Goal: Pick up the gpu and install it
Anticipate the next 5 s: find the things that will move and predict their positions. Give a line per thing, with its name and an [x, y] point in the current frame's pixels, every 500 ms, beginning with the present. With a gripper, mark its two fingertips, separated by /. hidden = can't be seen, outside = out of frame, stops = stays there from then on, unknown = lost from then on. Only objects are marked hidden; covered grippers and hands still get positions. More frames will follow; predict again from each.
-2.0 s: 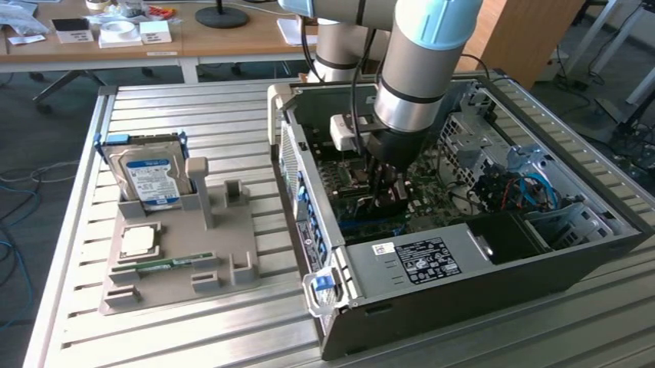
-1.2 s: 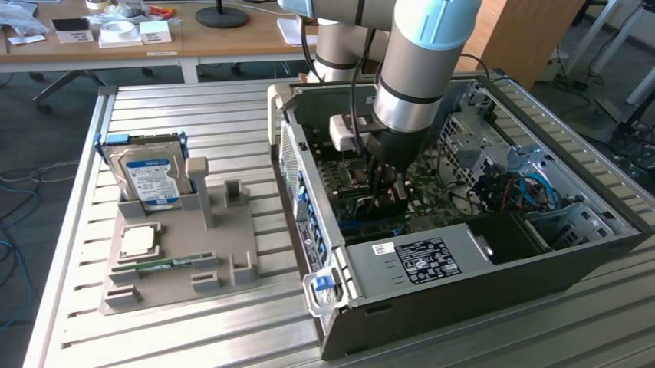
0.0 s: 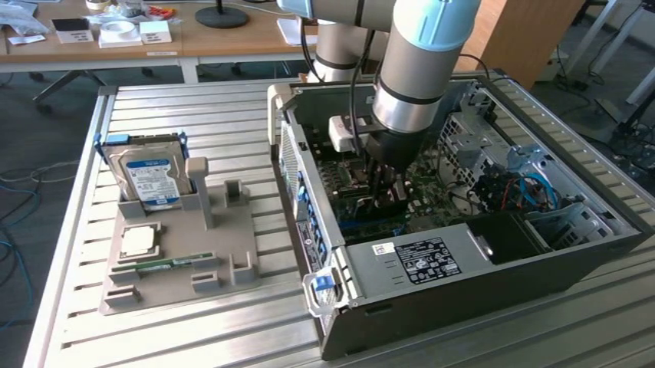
gripper: [370, 203]/[374, 211] [370, 203]/[374, 211] [370, 203]/[374, 211] [370, 203]/[374, 211] [370, 203]/[373, 211] [369, 198]/[375, 215] [368, 196]/[376, 217] [368, 195]/[377, 216] [370, 190]/[379, 210] [372, 183]/[381, 203] [375, 175]/[384, 195]

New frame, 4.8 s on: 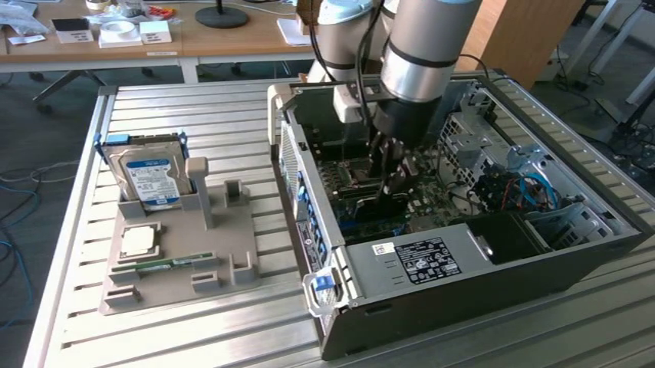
gripper: [374, 178]/[383, 198] [377, 170]/[386, 190] [379, 162]/[389, 182] [382, 155]/[392, 175] [384, 147]/[395, 168] stops

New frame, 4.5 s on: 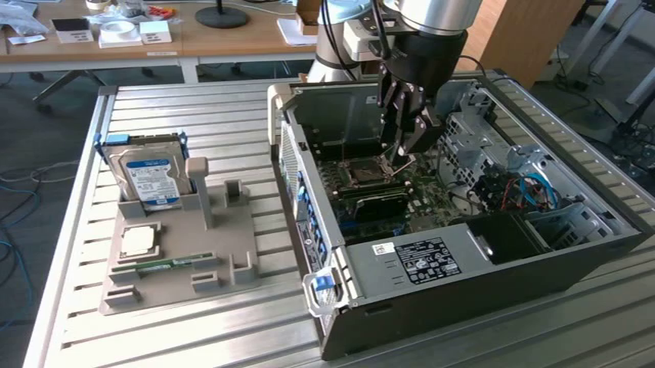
gripper: [385, 143]/[396, 164] [386, 143]/[396, 164] [387, 148]/[394, 160] [390, 153]/[391, 155] [390, 154]/[391, 154] [390, 154]/[391, 154] [389, 155]/[389, 155] [387, 156]/[387, 156] stops

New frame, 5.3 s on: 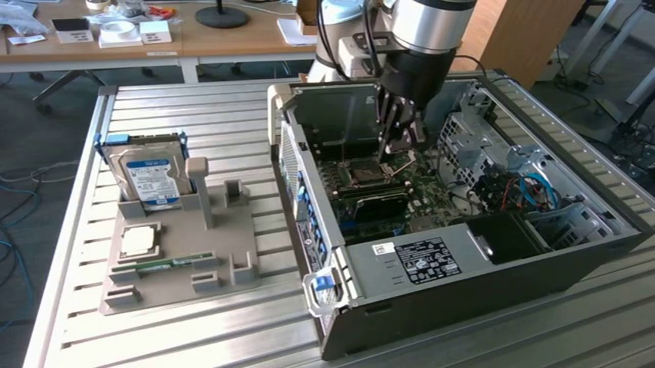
gripper: [384, 160]/[384, 161] [383, 162]/[384, 162] [383, 163]/[383, 163] [383, 163]/[383, 163] [382, 166]/[382, 166] [382, 167]/[383, 167] [383, 167]/[383, 167] [383, 167]/[383, 167] [383, 169]/[383, 169] [381, 172]/[381, 173] [379, 175]/[379, 175]

